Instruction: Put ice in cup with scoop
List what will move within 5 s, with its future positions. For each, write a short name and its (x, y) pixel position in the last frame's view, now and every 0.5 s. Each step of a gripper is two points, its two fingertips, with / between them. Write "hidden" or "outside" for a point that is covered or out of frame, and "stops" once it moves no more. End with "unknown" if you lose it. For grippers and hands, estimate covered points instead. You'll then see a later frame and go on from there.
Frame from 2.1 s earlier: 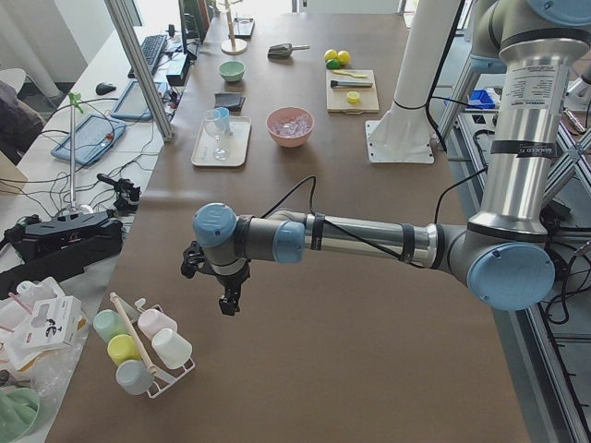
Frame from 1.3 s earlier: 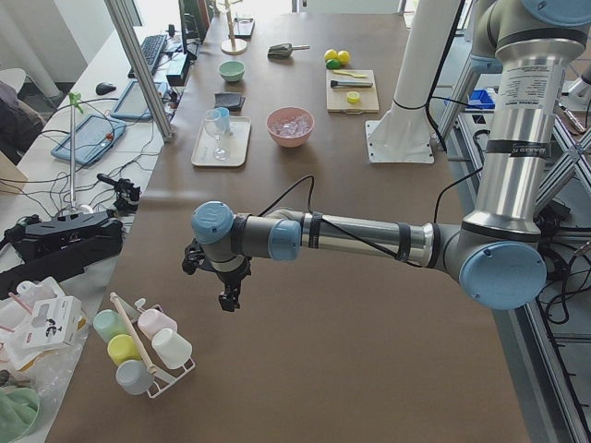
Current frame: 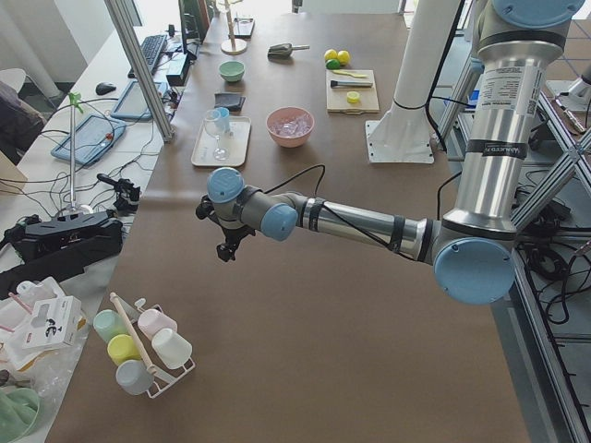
metal scoop: (284, 51) (284, 51) (284, 51) (284, 51) (284, 51) (284, 51) (284, 51) (284, 50) (284, 48) (282, 44) (279, 38)
left gripper: (223, 261)/(229, 258) (238, 233)/(243, 230) (252, 205)/(257, 202) (264, 183)/(270, 180) (273, 172)/(280, 171) (280, 163)/(287, 162) (283, 155)/(290, 155) (286, 149)/(292, 149) (288, 144)/(293, 146) stops
right gripper: (295, 12)/(296, 10) (297, 25)/(299, 23) (300, 39)/(301, 36) (302, 48)/(303, 45) (303, 50)/(304, 46) (304, 51)/(305, 47) (305, 51)/(305, 48) (306, 51)/(306, 48) (306, 49)/(306, 46) (305, 44)/(305, 41) (302, 36)/(303, 33)

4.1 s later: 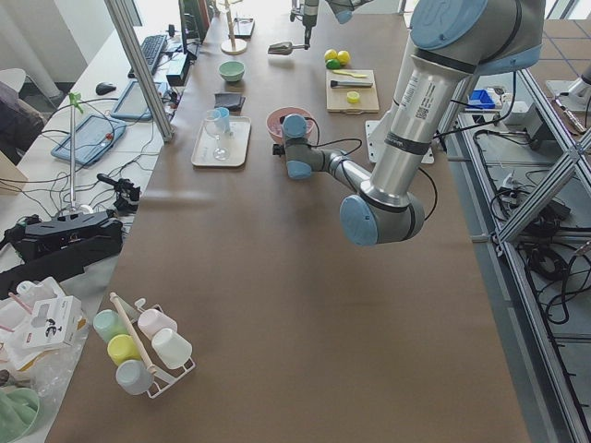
metal scoop: (284, 48) (281, 42) (278, 37) (274, 32) (275, 38) (276, 44) (277, 49) (278, 54) (278, 74) (281, 80) (285, 87)
right gripper: (307, 49)/(307, 46) (304, 41)/(304, 39) (301, 34)/(302, 31) (298, 27)/(300, 24) (292, 24)/(295, 22) (287, 21)/(290, 20) (286, 24)/(290, 24) (285, 29)/(289, 29) (284, 46)/(288, 46) (286, 54)/(289, 54) (287, 62)/(291, 62)

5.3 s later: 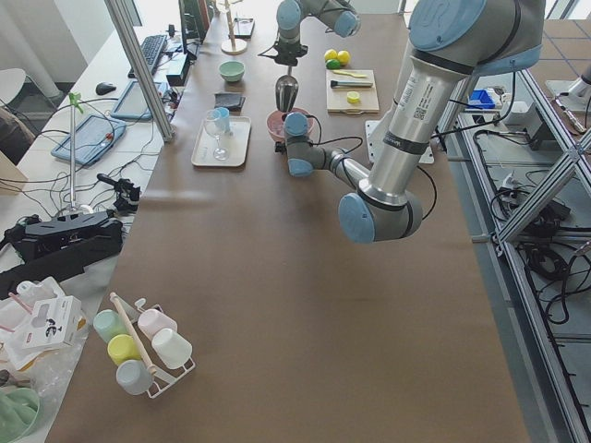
metal scoop: (287, 91) (290, 96) (293, 100) (292, 103) (290, 105) (288, 108) stops
right gripper: (288, 67)/(292, 67) (290, 74)/(294, 74) (292, 80)/(296, 80) (291, 84)/(295, 84) (289, 86)/(293, 86) (287, 89)/(292, 89) stops

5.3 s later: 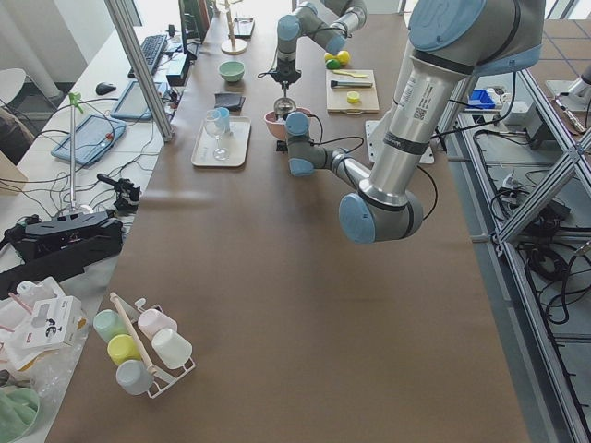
metal scoop: (284, 107) (284, 107) (284, 107) (283, 104) (281, 101) (266, 86) (250, 80) (236, 82) (223, 85) (229, 89) (231, 91)
left gripper: (290, 137)/(294, 141) (290, 137)/(294, 141) (290, 137)/(294, 141) (290, 137)/(294, 142) (290, 138)/(294, 143) (289, 138)/(293, 143) (286, 142)/(290, 145) (282, 148)/(285, 147) (279, 154)/(281, 149) (249, 191)/(257, 194) (232, 272)/(240, 270)
right gripper: (284, 89)/(287, 89) (283, 89)/(288, 89) (283, 89)/(289, 89) (282, 87)/(289, 87) (281, 85)/(288, 85) (274, 71)/(280, 70) (264, 66)/(270, 64) (255, 67)/(260, 65) (246, 69)/(250, 66) stops

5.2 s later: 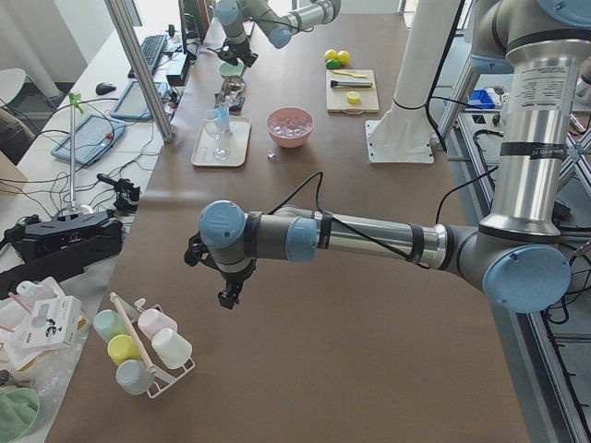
metal scoop: (231, 91) (230, 91) (231, 88) (238, 72) (245, 56) (261, 37) (271, 32) (275, 35) (278, 37) (279, 40) (280, 42)
left gripper: (225, 308)/(233, 304) (235, 324)/(241, 318) (244, 337)/(247, 330) (243, 329)/(247, 323) (243, 321)/(247, 317) (243, 319)/(247, 315) stops
right gripper: (247, 66)/(251, 65) (245, 65)/(250, 64) (245, 63)/(250, 61) (256, 53)/(261, 51) (267, 43)/(271, 41) (286, 32)/(289, 29) (296, 31)/(297, 27) (299, 35)/(300, 31) stops

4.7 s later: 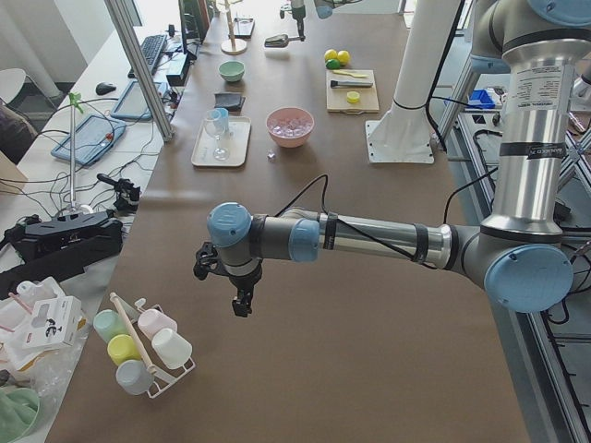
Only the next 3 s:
right gripper: (302, 42)/(303, 38) (300, 36)/(301, 32) (298, 30)/(299, 26) (297, 26)/(297, 22) outside outside outside

